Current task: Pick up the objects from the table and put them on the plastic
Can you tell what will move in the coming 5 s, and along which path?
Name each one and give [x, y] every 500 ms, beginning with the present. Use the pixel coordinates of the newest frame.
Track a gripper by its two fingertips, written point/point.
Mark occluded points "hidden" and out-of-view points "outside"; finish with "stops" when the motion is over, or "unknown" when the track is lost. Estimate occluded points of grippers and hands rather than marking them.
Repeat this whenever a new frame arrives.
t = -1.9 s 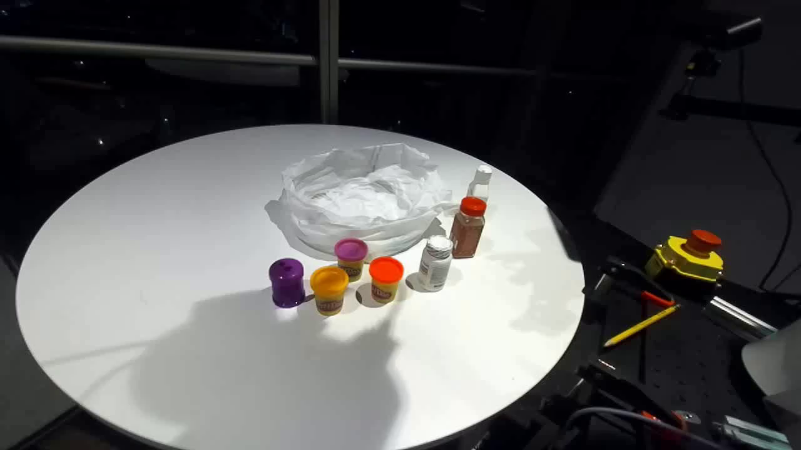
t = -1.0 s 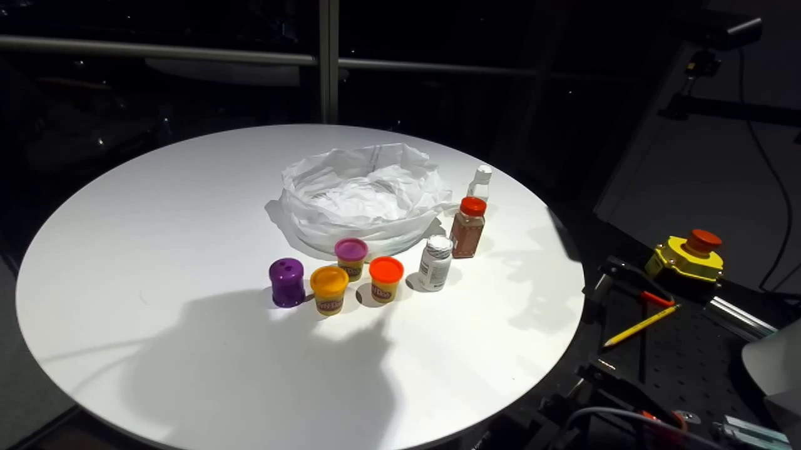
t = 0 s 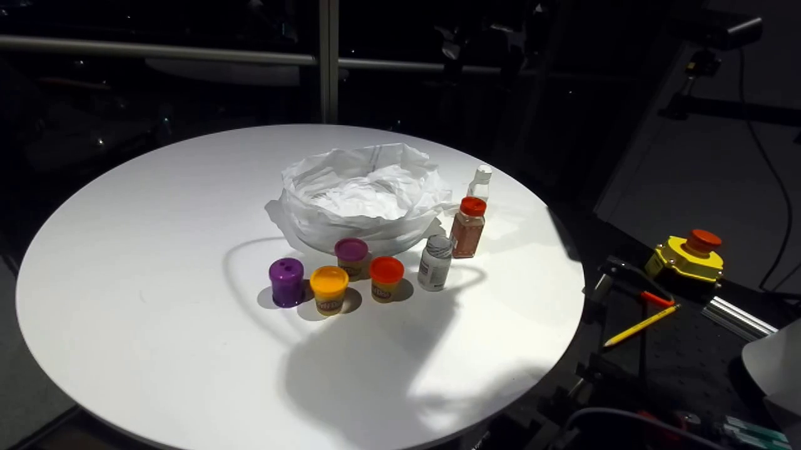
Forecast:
white bottle with red label: [478, 190] [478, 190] [478, 190] [478, 190] [478, 190] [478, 190] [483, 188] [464, 184] [427, 178] [390, 172] [378, 181]
gripper: [501, 87]/[452, 83] [517, 125]/[469, 126] [523, 150]/[477, 146] [512, 170]/[469, 163] [506, 177]/[465, 171] [494, 181]/[466, 178] [495, 183]/[479, 181] [495, 130]/[480, 129] [442, 56]/[425, 53] [390, 122]/[370, 124] [393, 177]/[376, 182]

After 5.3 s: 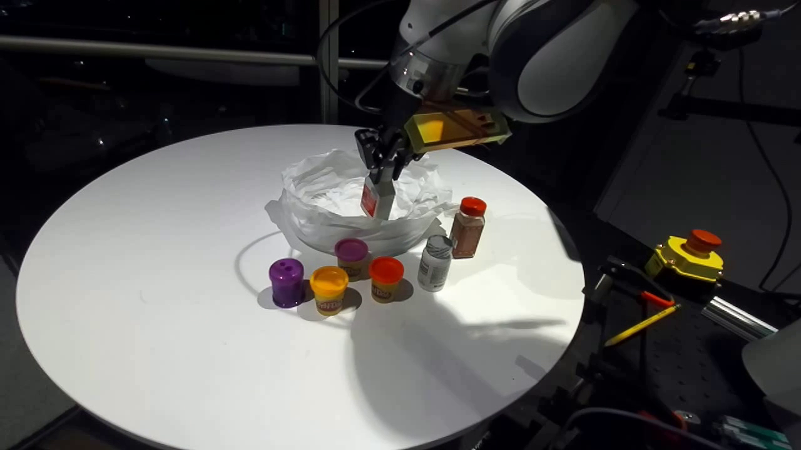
white bottle with red label: [378, 193] [376, 193] [337, 206] stops
gripper: [391, 176]/[374, 180] [389, 177]/[371, 179] [405, 172]/[364, 179] [431, 127]/[386, 126] [490, 149]/[446, 148] [488, 167]/[445, 169] [488, 169]/[445, 171] [482, 192]/[441, 198] [490, 211]/[450, 220] [495, 218]/[457, 229] [484, 229]/[463, 234]

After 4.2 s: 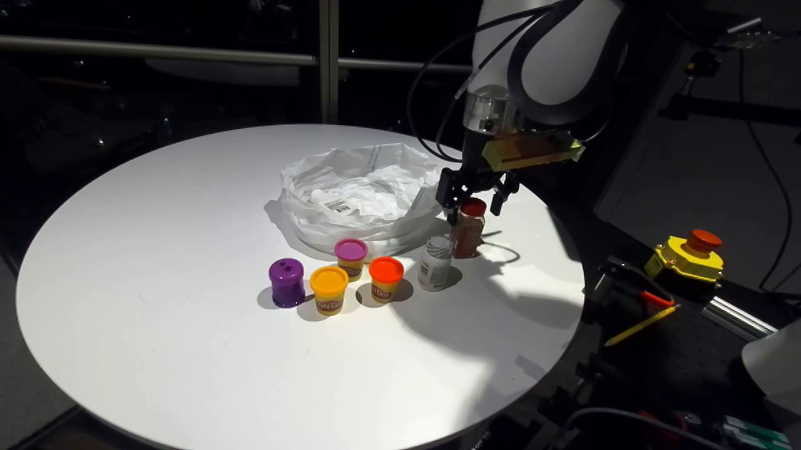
spice jar with red lid: [468, 228] [467, 218] [466, 208] [457, 193] [411, 157] [378, 160] [368, 173] [363, 180] stops
gripper: [492, 213]/[453, 223] [491, 224]/[461, 232] [484, 229]/[463, 233] [473, 188]/[450, 189] [431, 139]/[406, 136] [386, 174]/[363, 175] [375, 178]/[348, 180] [377, 136]/[333, 139] [412, 127]/[364, 132] [445, 189]/[400, 201] [459, 220]/[419, 237]

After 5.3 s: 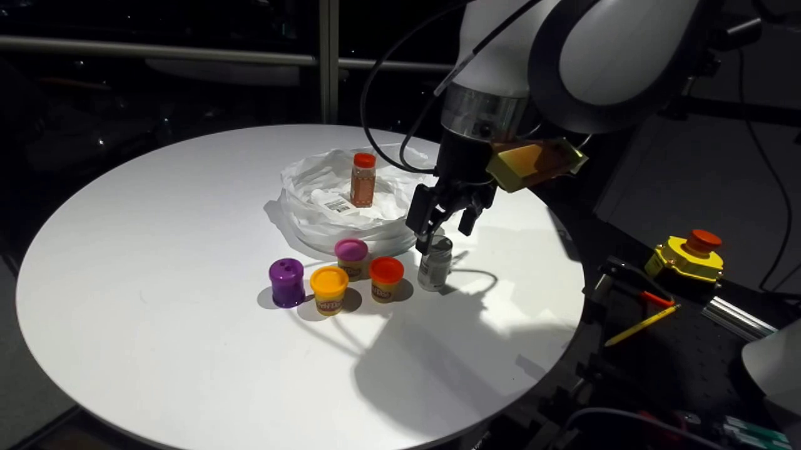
small white pill bottle: [434, 264] [435, 257] [437, 250] [432, 201] [418, 180] [402, 171] [398, 184] [396, 190] hidden hidden hidden
gripper: [462, 233]/[424, 251] [456, 250]/[429, 264] [450, 243]/[430, 252] [448, 196]/[426, 203] [427, 141]/[403, 143] [415, 166]/[394, 168] [410, 180]/[389, 182] [419, 158]/[380, 159] [418, 164]/[371, 170] [414, 233]/[365, 258] [415, 259]/[372, 291]

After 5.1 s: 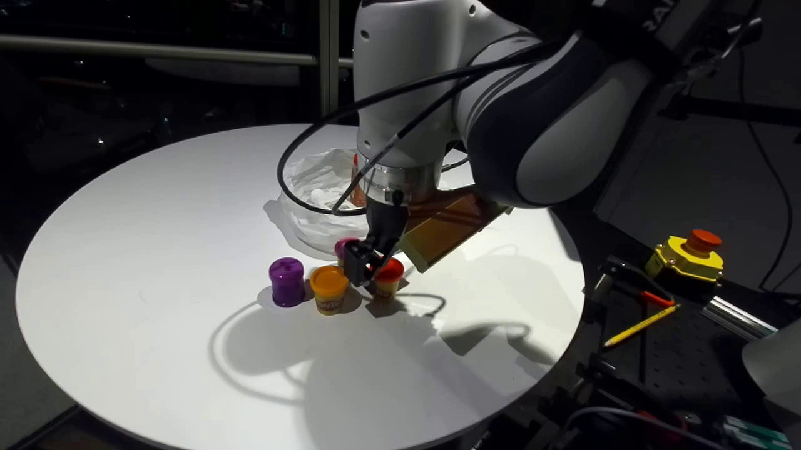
Play-Doh tub with red lid: [386, 279] [393, 272] [399, 240] [395, 207] [388, 188] [376, 204] [371, 205] [368, 204] hidden hidden hidden
gripper: [413, 259]/[371, 289] [401, 264]/[378, 279] [406, 231]/[383, 245] [401, 167]/[376, 174] [398, 189]/[375, 192] [389, 197]/[358, 200] [381, 186]/[330, 195] [382, 225]/[324, 236] [386, 249]/[328, 255] [375, 259]/[332, 260] [366, 261]/[336, 262]

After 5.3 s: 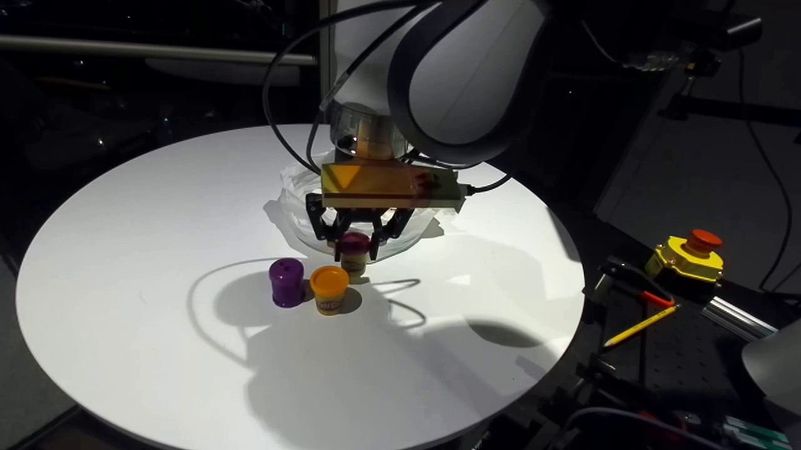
Play-Doh tub with purple lid: [354, 252] [365, 195] [363, 202] [361, 214] [359, 222] [359, 222] [359, 222] hidden hidden hidden [359, 222]
Play-Doh tub with orange lid: [329, 290] [329, 290] [329, 290] [329, 290] [329, 290] [329, 290] [330, 289] [332, 287] [339, 259] [354, 193] [363, 154]
gripper: [370, 255]/[339, 257] [380, 194]/[349, 192] [395, 196]/[368, 195] [392, 189]/[363, 185] [383, 181]/[328, 177] [375, 237]/[316, 256] [365, 266]/[324, 306] [346, 278]/[317, 313] [344, 264]/[327, 283] [353, 166]/[331, 175] [377, 169]/[350, 176]

